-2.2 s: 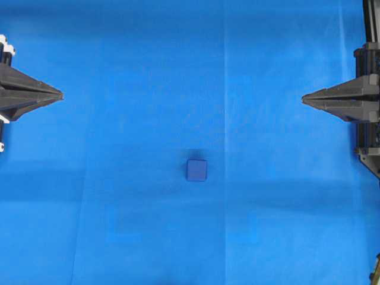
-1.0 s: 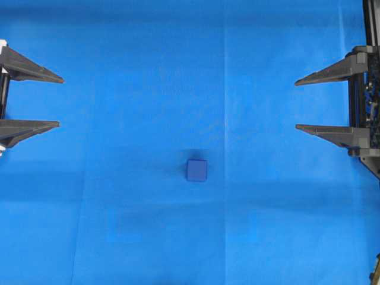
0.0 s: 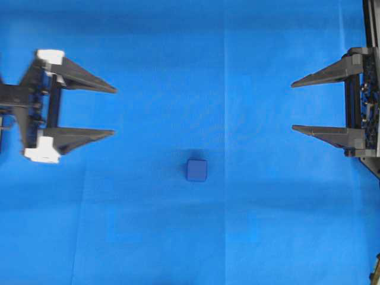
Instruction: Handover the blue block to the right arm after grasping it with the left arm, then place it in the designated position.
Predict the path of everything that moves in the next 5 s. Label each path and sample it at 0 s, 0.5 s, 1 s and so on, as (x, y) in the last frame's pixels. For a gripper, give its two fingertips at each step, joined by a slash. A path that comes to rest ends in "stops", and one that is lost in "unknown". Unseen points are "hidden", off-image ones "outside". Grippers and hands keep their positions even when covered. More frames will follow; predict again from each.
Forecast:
left gripper: (117, 91)/(115, 132) (184, 114)/(180, 156) (227, 126)/(223, 168) (225, 138)/(223, 175) (211, 146)/(210, 186) (209, 146)/(209, 186) (208, 147)/(208, 186) (206, 148)/(206, 187) (203, 152)/(202, 188) (201, 154)/(200, 187) (199, 156)/(199, 185)
right gripper: (291, 85)/(292, 127) (290, 85)/(291, 127) (290, 85)/(290, 126) (288, 85)/(289, 126) (287, 85)/(288, 126) (287, 85)/(288, 126) (287, 85)/(288, 126) (287, 86)/(288, 126) (285, 86)/(286, 127) (283, 88)/(284, 128) (282, 88)/(283, 128)

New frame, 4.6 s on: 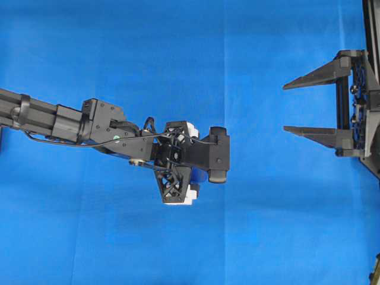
blue block: (197, 170) (197, 170) (197, 170) (194, 169) (186, 160) (181, 152) (181, 150) (181, 149) (180, 147) (172, 141) (155, 129)
left gripper: (201, 154)/(200, 187) (199, 157)/(199, 184) (198, 160)/(198, 180) (195, 159)/(195, 180) (192, 148)/(192, 173) (189, 137)/(189, 168) (189, 135)/(190, 167) (189, 133)/(190, 165) (188, 130)/(188, 164) (179, 125)/(179, 159) (166, 115)/(164, 149)

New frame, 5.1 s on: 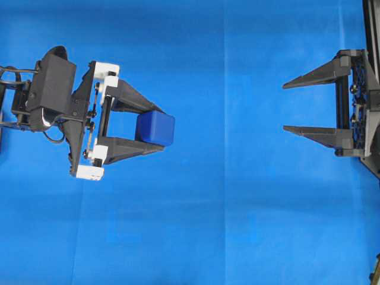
right gripper: (282, 87)/(283, 128) (282, 90)/(283, 132) (282, 95)/(283, 134) (285, 104)/(283, 134) (287, 112)/(282, 133) (288, 115)/(282, 133) (288, 117)/(282, 134) (286, 116)/(280, 134) (239, 115)/(239, 134) (175, 116)/(184, 135) (140, 118)/(155, 136)

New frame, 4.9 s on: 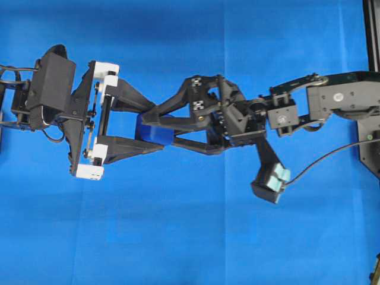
blue block: (155, 128) (154, 128) (155, 127) (155, 126) (156, 126) (183, 124) (215, 119) (225, 117) (228, 114) (232, 113) (234, 113)
left gripper: (166, 114)/(164, 147) (166, 114)/(164, 147) (166, 113)/(164, 146) (165, 109)/(164, 149) (166, 106)/(164, 151) (165, 107)/(162, 150) stops
right gripper: (141, 118)/(156, 136) (136, 118)/(151, 136) (136, 118)/(151, 135) (136, 117)/(151, 133) (138, 116)/(153, 133) (165, 113)/(180, 131) (198, 107)/(211, 127) (209, 101)/(224, 130) (213, 96)/(222, 133) (218, 96)/(222, 134) (220, 96)/(224, 134)

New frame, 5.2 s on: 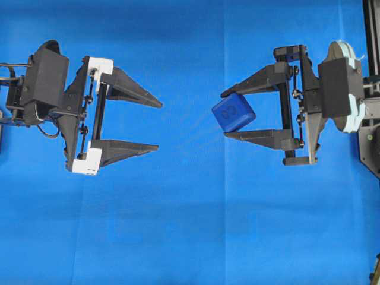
blue block: (234, 112) (234, 112) (241, 117) (251, 123) (254, 125) (253, 125) (238, 138) (214, 163) (197, 166) (189, 170) (188, 170)
right gripper: (220, 96)/(224, 134) (221, 95)/(224, 133) (229, 100)/(231, 137) (240, 107)/(240, 142) (243, 109)/(243, 143) (243, 109)/(243, 144) (228, 122)/(230, 155) (206, 149)/(208, 180) (191, 152)/(191, 181) (184, 157)/(184, 186) (183, 157)/(183, 186)

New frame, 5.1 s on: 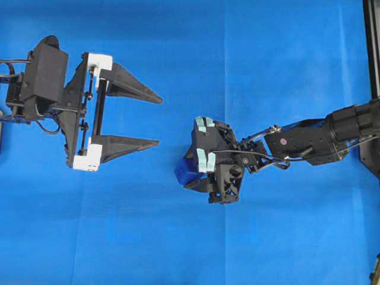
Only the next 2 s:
blue block: (188, 170) (196, 172) (205, 174) (208, 175) (208, 175)
right gripper: (183, 157)/(183, 186) (186, 151)/(186, 182) (188, 144)/(189, 177) (206, 126)/(206, 162) (229, 104)/(228, 144)

